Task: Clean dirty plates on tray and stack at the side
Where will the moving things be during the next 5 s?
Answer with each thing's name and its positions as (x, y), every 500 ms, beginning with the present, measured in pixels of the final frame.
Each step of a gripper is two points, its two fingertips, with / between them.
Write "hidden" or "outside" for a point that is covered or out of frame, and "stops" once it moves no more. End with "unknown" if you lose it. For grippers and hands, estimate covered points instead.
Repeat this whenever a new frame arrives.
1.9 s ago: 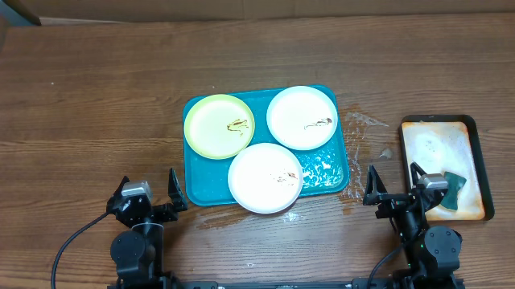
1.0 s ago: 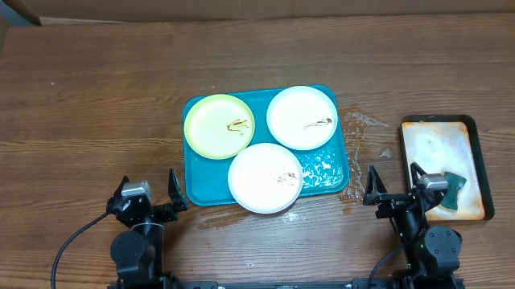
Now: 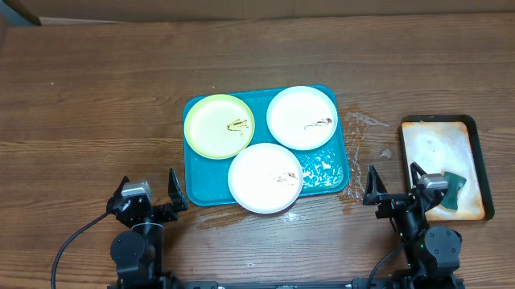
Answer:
robot's right gripper: (368, 168)/(410, 166) (368, 168)/(410, 166) (368, 168)/(410, 166) (368, 168)/(410, 166) (368, 168)/(410, 166) (368, 168)/(410, 166) (373, 167)/(415, 167) (362, 148)/(404, 156) (386, 155)/(432, 170) (450, 156)/(487, 188) (431, 169)/(461, 201)

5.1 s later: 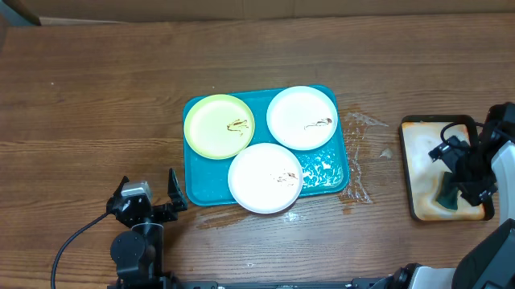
green and yellow sponge: (451, 190) (451, 190) (450, 190) (450, 190) (446, 186) (446, 186) (446, 186) (446, 186) (446, 186) (444, 186) (440, 185)
robot's right gripper: (434, 163)/(464, 195) (442, 168)/(473, 196) (442, 168)/(471, 196) (439, 163)/(461, 185) (446, 166)/(448, 168) (447, 140)/(468, 161) (422, 140)/(446, 153) (437, 158)/(460, 176) (438, 158)/(457, 176) (453, 176)/(474, 198) (433, 180)/(455, 201)

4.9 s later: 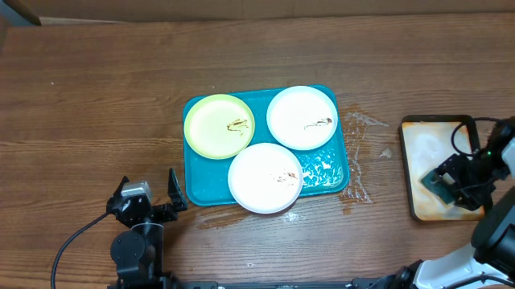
green and yellow sponge: (439, 186) (441, 180) (439, 171) (426, 160) stops
robot's right gripper: (434, 182)/(457, 204) (439, 179)/(449, 189) (446, 177)/(446, 177) (429, 161)/(429, 161) (423, 154)/(447, 174) (431, 116)/(466, 136) (427, 131)/(447, 139) (416, 132)/(429, 145) (396, 128)/(400, 134) (404, 123)/(404, 123) (413, 150)/(413, 150)

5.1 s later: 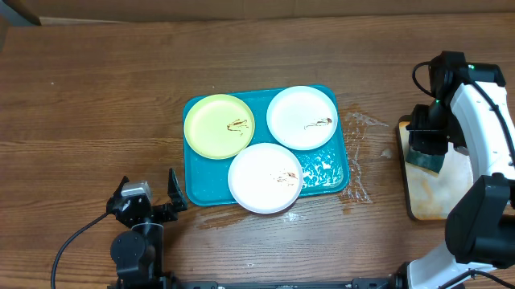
robot's right gripper: (414, 149)/(414, 151) (416, 155)/(412, 170) (433, 137)/(426, 171) (425, 157)/(419, 190) (421, 147)/(415, 179) (433, 149)/(429, 180) (429, 147)/(427, 173) (426, 145)/(421, 167) (425, 147)/(421, 165) (426, 154)/(425, 160) (428, 146)/(423, 168)

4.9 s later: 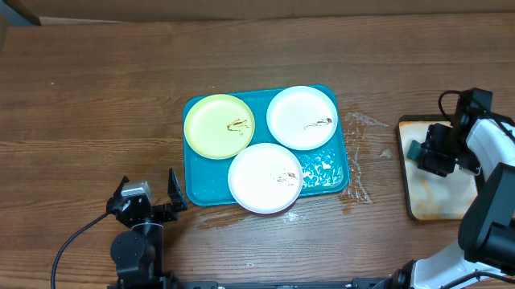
green and yellow sponge: (425, 156) (426, 154) (428, 152) (431, 150) (434, 147) (433, 144) (427, 143) (422, 141) (424, 138) (429, 132) (431, 139)
robot's left gripper: (128, 179)/(170, 171) (128, 179)/(170, 171) (128, 179)/(170, 171) (128, 179)/(170, 171) (128, 179)/(170, 171) (128, 179)/(170, 171) (128, 179)/(170, 171) (133, 167)/(177, 165) (157, 146)/(196, 148) (220, 135)/(250, 138) (234, 133)/(261, 139)
robot's right gripper: (428, 146)/(423, 169) (427, 148)/(423, 165) (423, 155)/(423, 155) (433, 153)/(434, 154) (442, 156)/(442, 156) (430, 148)/(431, 148) (419, 142)/(420, 142) (418, 144)/(418, 144) (422, 137)/(422, 137) (427, 134)/(427, 134) (427, 138)/(427, 138)

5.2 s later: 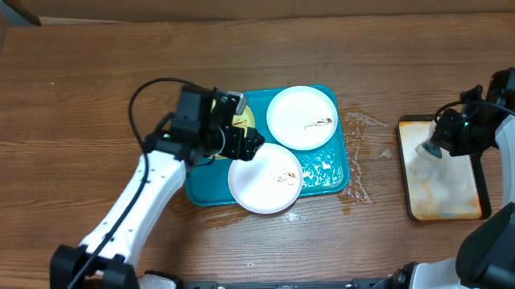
green and yellow sponge: (432, 142) (431, 144) (430, 146) (429, 147) (425, 146) (407, 138) (356, 127) (299, 117) (298, 120) (298, 135) (312, 139)
white plate with brown streak: (302, 118) (302, 118) (302, 118) (302, 118) (303, 119) (307, 126) (308, 127) stops
pinkish white plate with stains: (266, 178) (266, 178) (266, 178) (266, 178) (263, 180) (252, 187) stops
robot's left gripper: (235, 133)/(263, 140) (246, 109)/(265, 110) (262, 112)/(279, 115) (259, 115)/(282, 117) (267, 125)/(282, 125) (276, 123)/(276, 123) (276, 122)/(276, 122) (276, 124)/(276, 124) stops
robot's right gripper: (433, 141)/(433, 142) (432, 144)/(432, 144) (431, 145)/(432, 146) (430, 146)/(431, 146) (430, 147)/(430, 147) (413, 139)/(413, 139) (339, 117)/(339, 117) (298, 119)/(299, 119) (300, 121)/(300, 121) (299, 136)/(299, 136) (333, 140)/(333, 140)

